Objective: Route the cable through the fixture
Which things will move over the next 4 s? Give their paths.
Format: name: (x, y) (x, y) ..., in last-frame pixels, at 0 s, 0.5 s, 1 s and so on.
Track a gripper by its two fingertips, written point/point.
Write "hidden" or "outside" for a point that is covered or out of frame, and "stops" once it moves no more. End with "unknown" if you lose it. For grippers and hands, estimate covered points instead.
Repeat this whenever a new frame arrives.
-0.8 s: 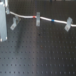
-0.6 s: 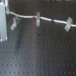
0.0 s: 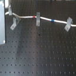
white cable with colored bands: (38, 17) (38, 17) (37, 17) (37, 17) (36, 17) (36, 17) (35, 17) (35, 17) (36, 17)
robot gripper: (10, 15)/(11, 14) (11, 15)/(11, 15) (11, 16)/(12, 16) (12, 18)/(13, 17) (12, 17)/(13, 17) (12, 16)/(14, 15) (14, 14)/(15, 14) (13, 13)/(14, 13) (11, 12)/(13, 12)

